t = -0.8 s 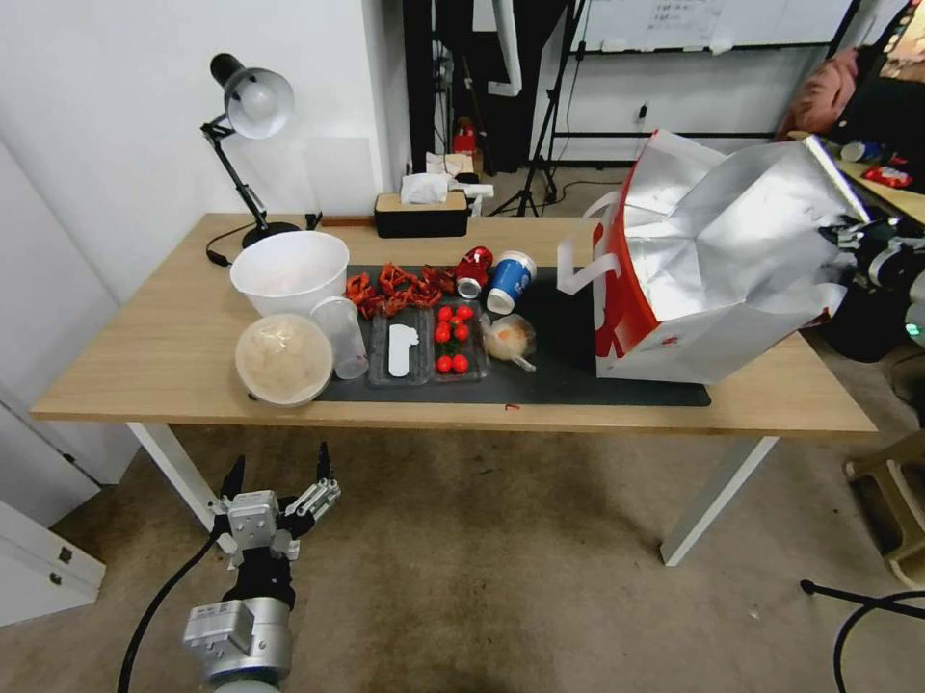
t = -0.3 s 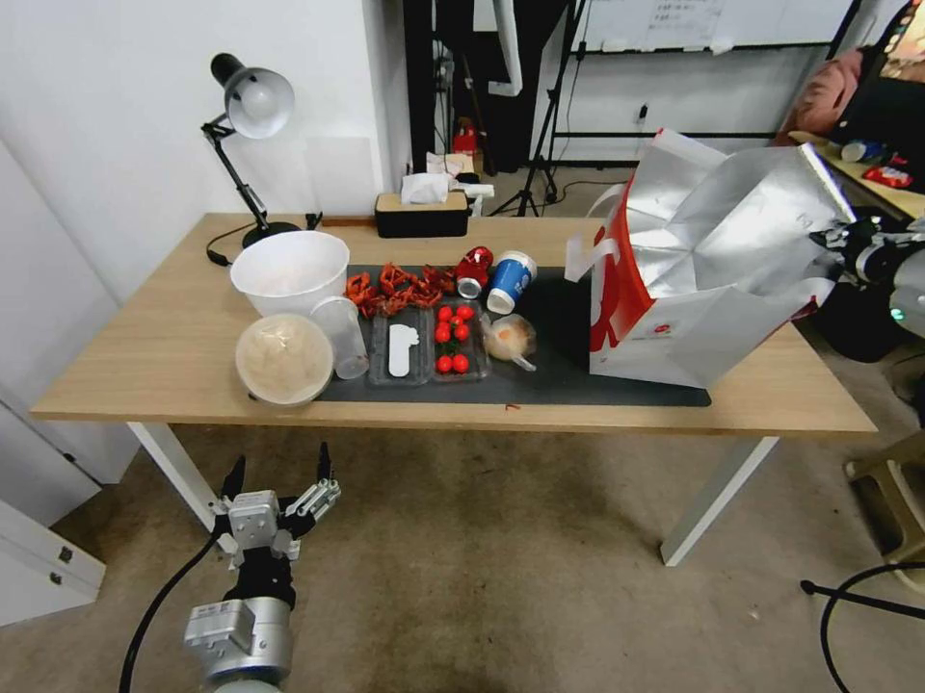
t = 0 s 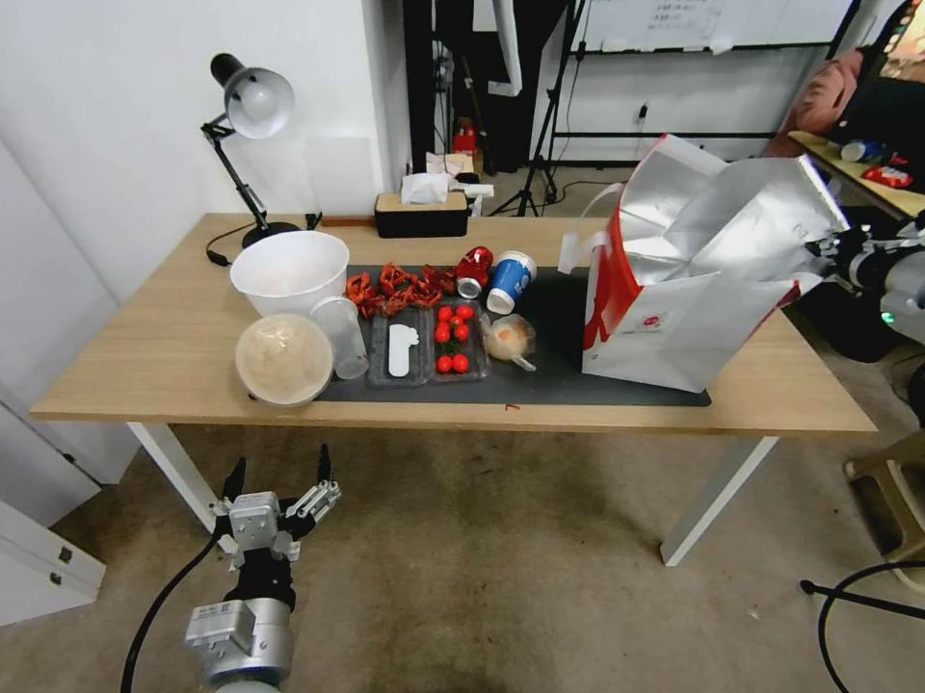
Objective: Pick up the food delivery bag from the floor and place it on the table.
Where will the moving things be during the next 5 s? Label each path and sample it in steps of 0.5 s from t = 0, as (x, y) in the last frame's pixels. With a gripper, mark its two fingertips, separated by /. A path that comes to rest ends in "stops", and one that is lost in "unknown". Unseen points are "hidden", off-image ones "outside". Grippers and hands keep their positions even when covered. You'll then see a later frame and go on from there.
robot's right gripper: (811, 245)/(811, 245) (816, 252)/(803, 222) (835, 247)/(804, 191) (845, 200)/(781, 176) (767, 207)/(695, 218) (729, 302)/(647, 320) (754, 411)/(669, 407) (723, 442)/(644, 435) stops

